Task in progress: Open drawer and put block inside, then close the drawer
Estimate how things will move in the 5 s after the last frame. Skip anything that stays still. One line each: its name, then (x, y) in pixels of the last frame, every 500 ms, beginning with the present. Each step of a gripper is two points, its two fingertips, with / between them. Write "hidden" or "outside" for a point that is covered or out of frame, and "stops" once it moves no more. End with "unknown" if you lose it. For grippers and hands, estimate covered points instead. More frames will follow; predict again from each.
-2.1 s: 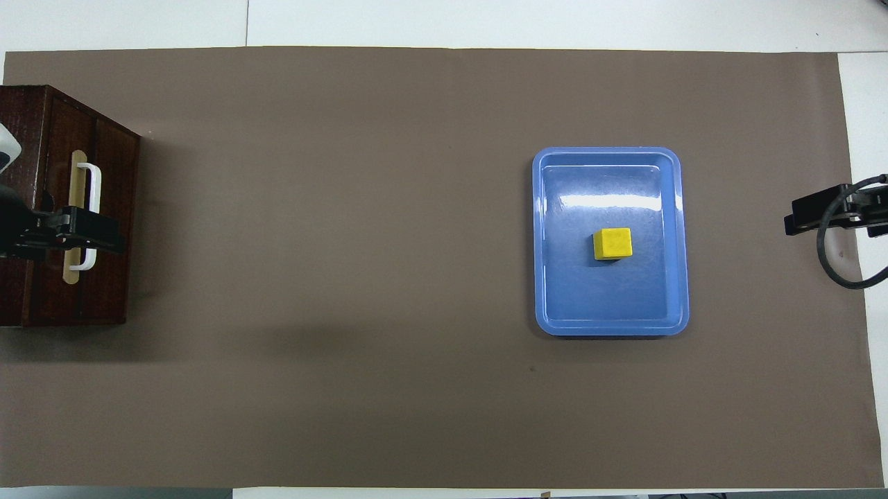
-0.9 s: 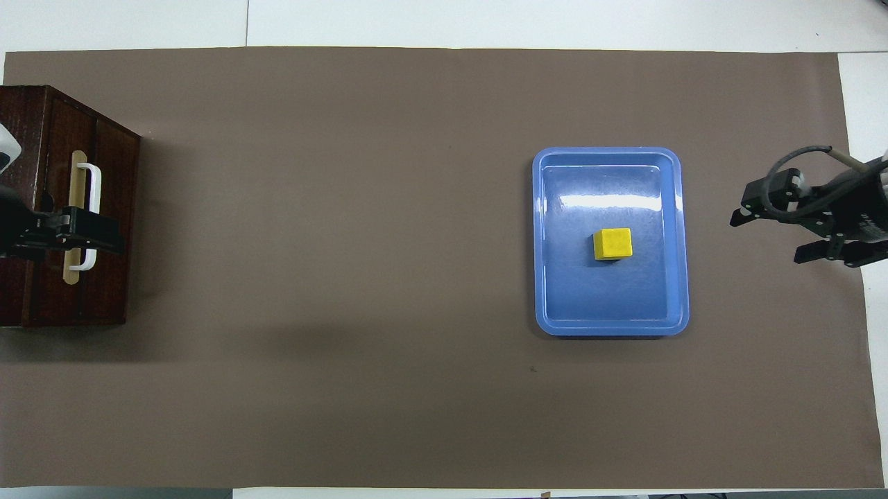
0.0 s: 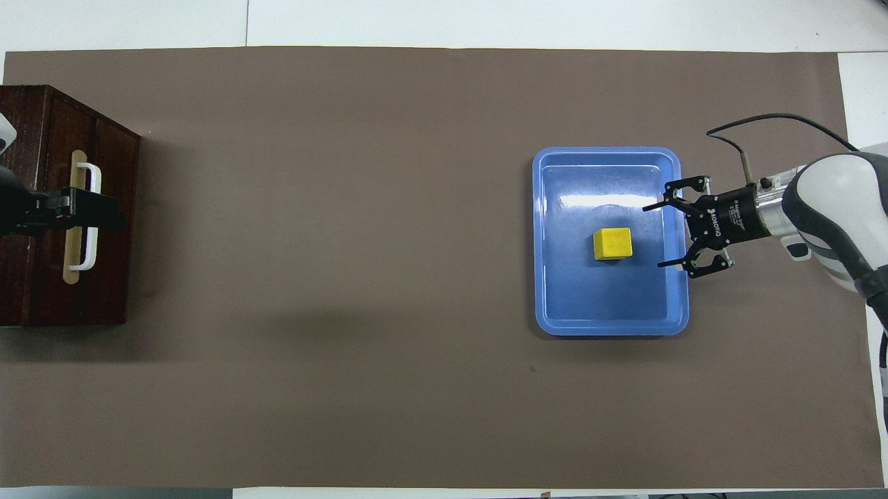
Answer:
yellow block: (613, 244) (613, 244) (613, 244) (613, 244) (613, 244) (613, 244) (613, 244) (610, 244) (599, 235) (585, 228) (558, 223)
wooden drawer with white handle: (36, 215) (36, 215) (36, 215) (36, 215) (36, 215) (37, 215) (45, 215) (72, 214) (87, 213) (96, 213) (100, 213)
robot's left gripper: (114, 221)/(38, 227) (103, 208)/(22, 206) (142, 196)/(73, 183) (133, 198)/(65, 185) (140, 205)/(76, 192) (150, 210)/(88, 198) (175, 210)/(114, 197) (201, 214)/(142, 201) (205, 216)/(146, 202) (219, 218)/(160, 203) (219, 215)/(160, 200)
robot's right gripper: (659, 262)/(645, 211) (643, 268)/(629, 220) (640, 269)/(627, 221) (638, 275)/(624, 228) (634, 272)/(620, 225) (633, 271)/(620, 224) (632, 271)/(620, 224) (619, 257)/(613, 229) (609, 247)/(603, 218) (593, 244)/(585, 209) (560, 240)/(553, 203)

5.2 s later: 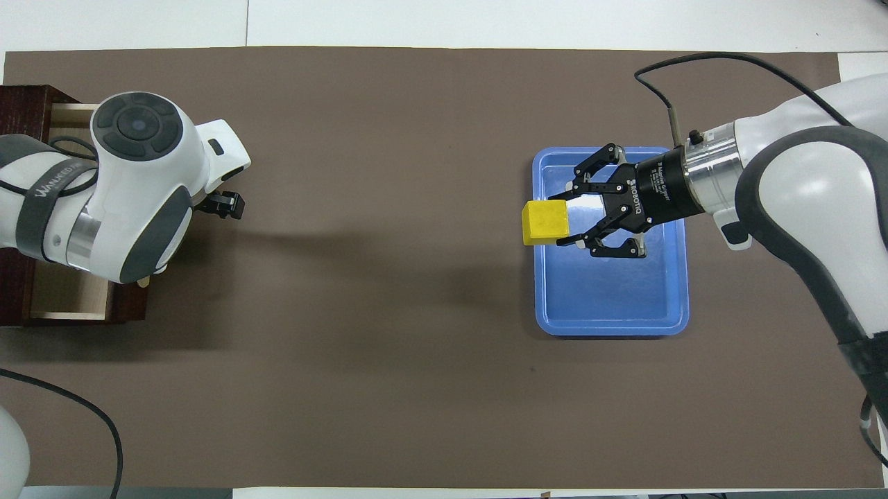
yellow block: (545, 222) (545, 222) (542, 221) (498, 224) (427, 232) (404, 236) (398, 237) (398, 237) (401, 237) (397, 236) (337, 227)
robot's left gripper: (219, 209)/(159, 195) (218, 183)/(150, 178) (281, 171)/(228, 214) (295, 165)/(283, 231) (327, 175)/(335, 241) (358, 192)/(367, 258) (378, 203)/(386, 269) (384, 218)/(389, 258) (384, 218)/(389, 257) (380, 222)/(383, 260) (325, 207)/(324, 246)
robot's right gripper: (559, 240)/(552, 203) (558, 240)/(551, 203) (542, 242)/(535, 204) (486, 245)/(482, 207) (435, 253)/(432, 214) (412, 256)/(410, 217) (410, 258)/(408, 219) (411, 258)/(409, 219) (411, 258)/(409, 219) (414, 266)/(416, 200) (429, 250)/(432, 183)

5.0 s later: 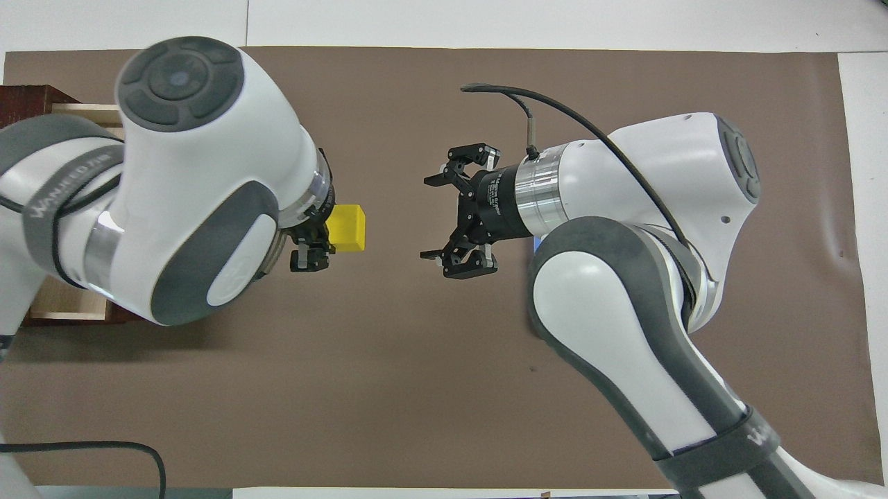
yellow block: (343, 227) (232, 215) (121, 204) (67, 205) (76, 207) (85, 207) (99, 216) stops
robot's left gripper: (331, 209)/(330, 247) (196, 186)/(189, 226) (76, 175)/(64, 215) (56, 182)/(46, 219) (62, 185)/(56, 220) (79, 189)/(73, 223) (95, 200)/(90, 233) (92, 190)/(85, 241) (78, 170)/(68, 231) (153, 170)/(144, 230) (161, 180)/(152, 237)
robot's right gripper: (425, 253)/(429, 185) (559, 211)/(546, 140) (689, 228)/(634, 182) (828, 205)/(752, 202) (880, 219)/(800, 221) (871, 231)/(794, 229) (869, 235)/(791, 233) (887, 250)/(807, 246) stops

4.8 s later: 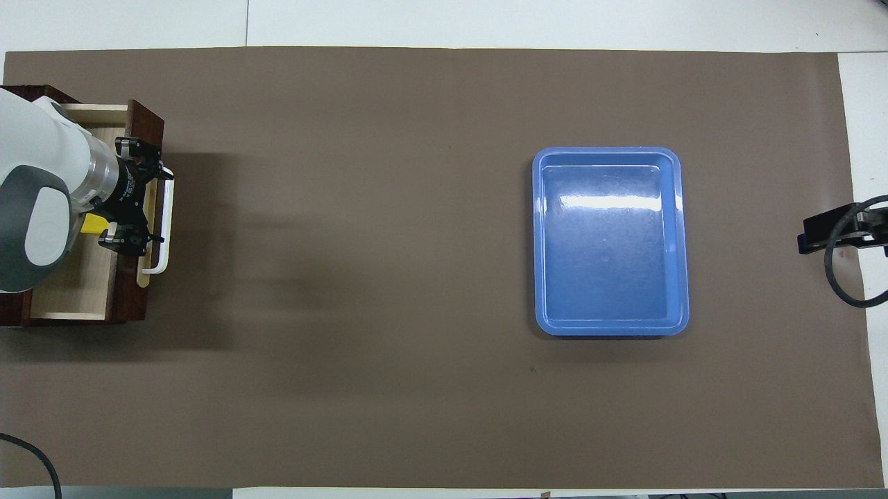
wooden drawer with white handle: (100, 213) (92, 214) (54, 215) (42, 215) stops
robot's left gripper: (163, 177)/(155, 234) (138, 181)/(129, 237) (87, 179)/(77, 236) (69, 181)/(58, 238) (66, 180)/(55, 237) (64, 179)/(53, 236) (65, 180)/(52, 236) (56, 174)/(39, 233) (58, 175)/(19, 233) (49, 189)/outside (49, 208)/outside

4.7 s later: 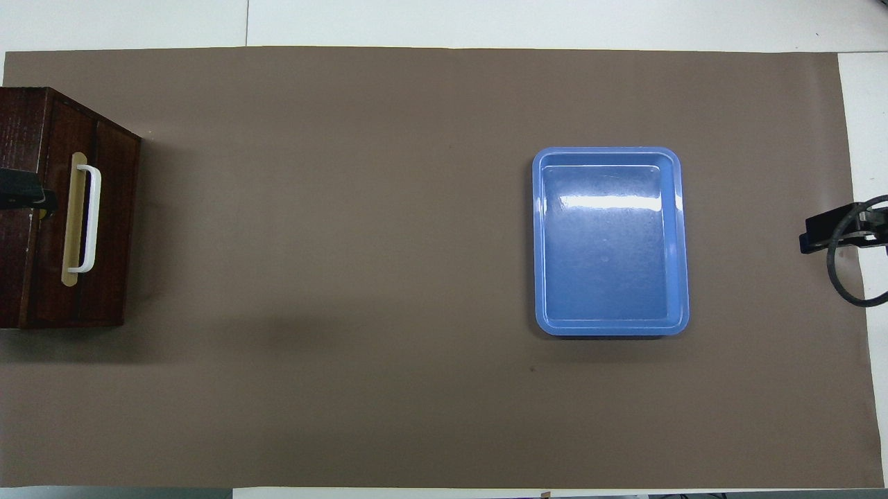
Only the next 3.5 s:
robot's left gripper: (44, 198)/outside (59, 221)/outside (88, 227)/(13, 242) (110, 233)/(36, 242) (110, 231)/(36, 240) (99, 229)/(24, 239) (90, 230)/(15, 238) (100, 239)/(24, 243)

